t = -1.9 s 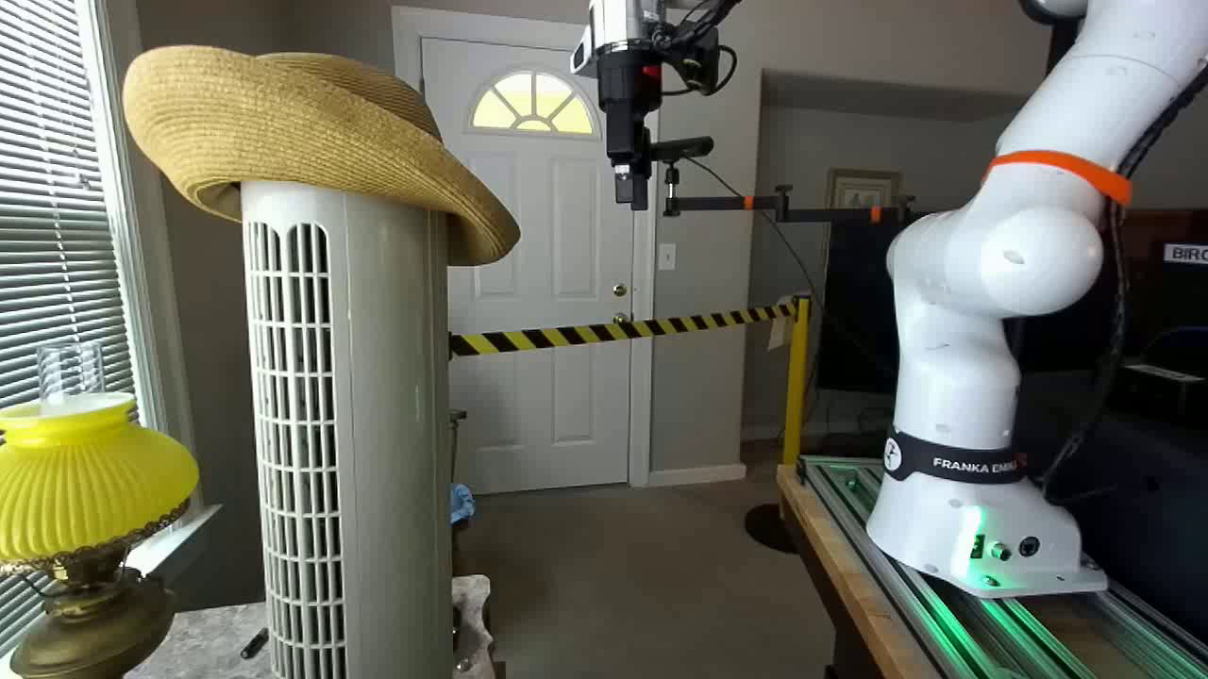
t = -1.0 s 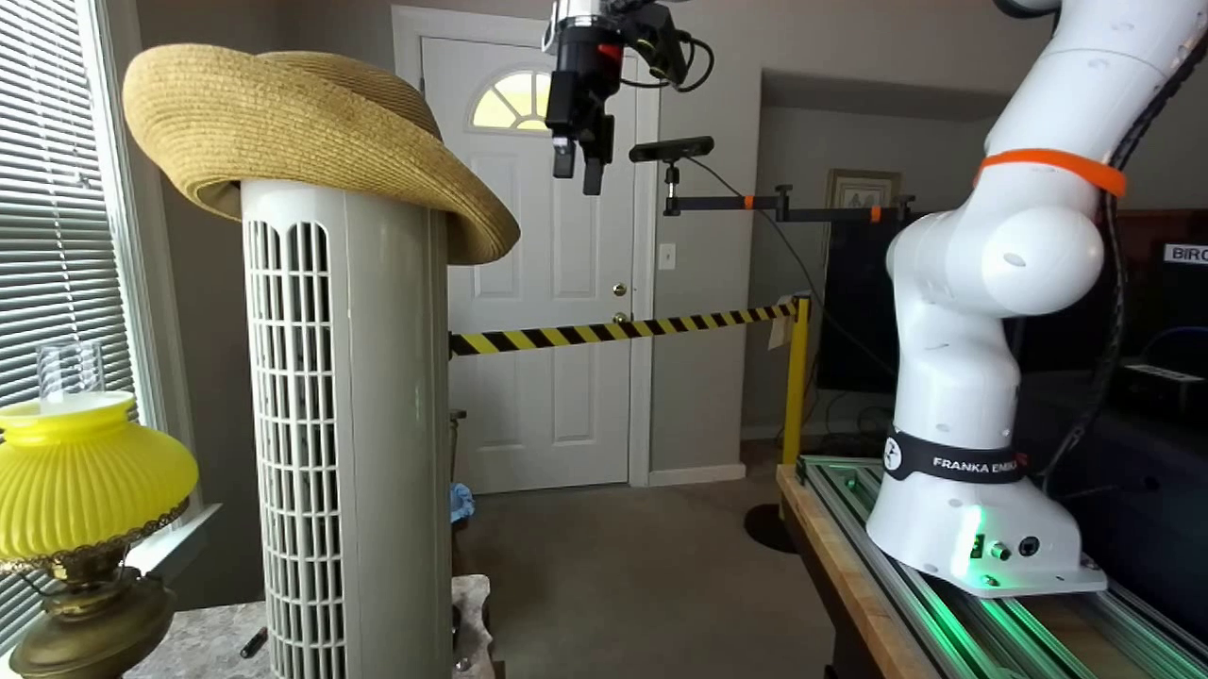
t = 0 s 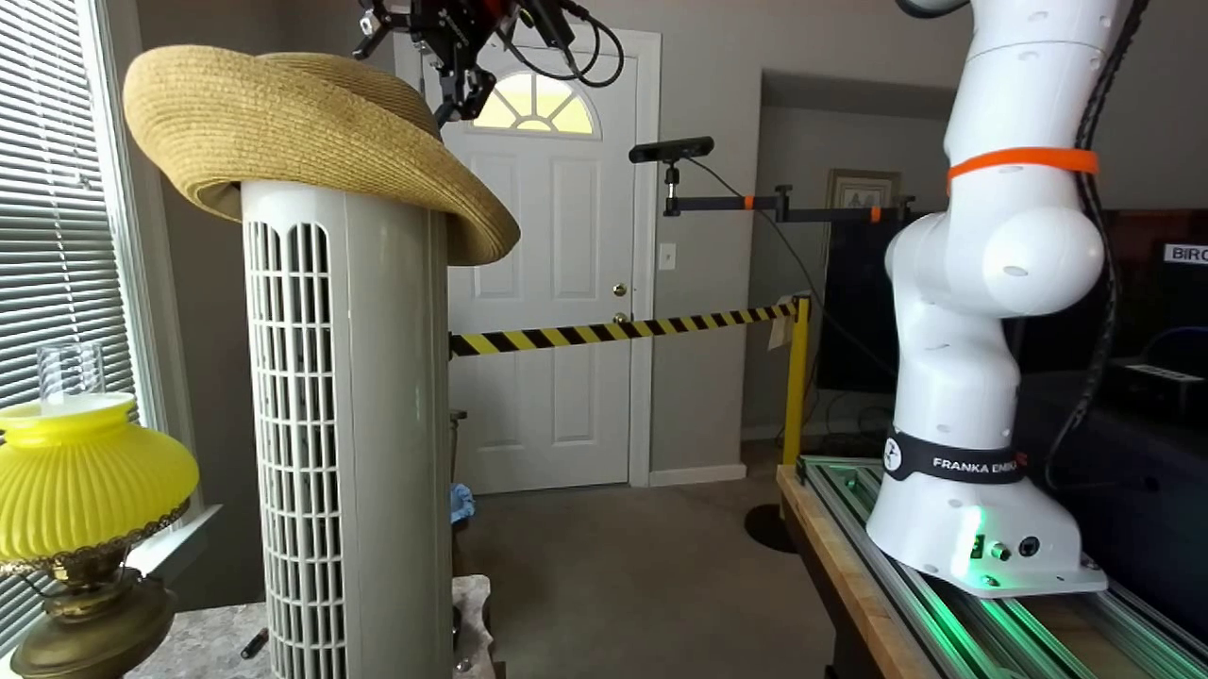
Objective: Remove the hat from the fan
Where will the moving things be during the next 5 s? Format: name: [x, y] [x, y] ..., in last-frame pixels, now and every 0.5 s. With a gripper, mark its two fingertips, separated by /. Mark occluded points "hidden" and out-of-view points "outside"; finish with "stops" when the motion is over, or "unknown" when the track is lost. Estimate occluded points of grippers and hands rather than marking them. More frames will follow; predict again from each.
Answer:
straw hat: [319, 145] [319, 145] [318, 145] [307, 144] [318, 113] [343, 66] [367, 20] [380, 50] [388, 107] [392, 136] [396, 160]
gripper: [430, 131]/[366, 63] [411, 139]/[342, 68] [411, 146]/[348, 84] [391, 145]/[367, 123] [386, 139]/[381, 134] [398, 96]/[393, 91] outside outside [401, 43]/[397, 39] [401, 87]/[398, 84] [409, 106]/[405, 102]

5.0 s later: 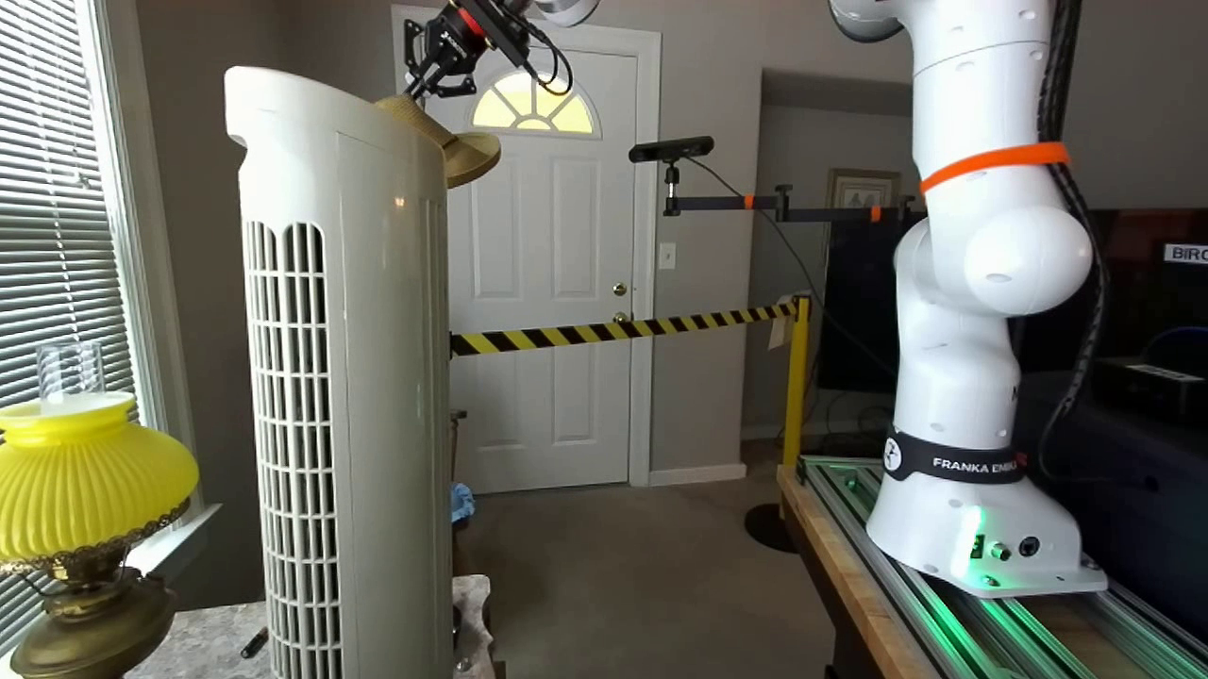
straw hat: [396, 160] [396, 211] [398, 258] [402, 281] [401, 285] [397, 302] [402, 319] [397, 340] stops
gripper: [409, 106]/[405, 102] [419, 166]/[416, 163] [423, 222]/[420, 220] [428, 245]/[425, 243] [427, 248]/[425, 246] [418, 271]/[415, 269] [429, 287]/[426, 285] [430, 290]/[422, 283] [433, 266]/[408, 241] [445, 220]/[408, 192] [453, 196]/[411, 168]

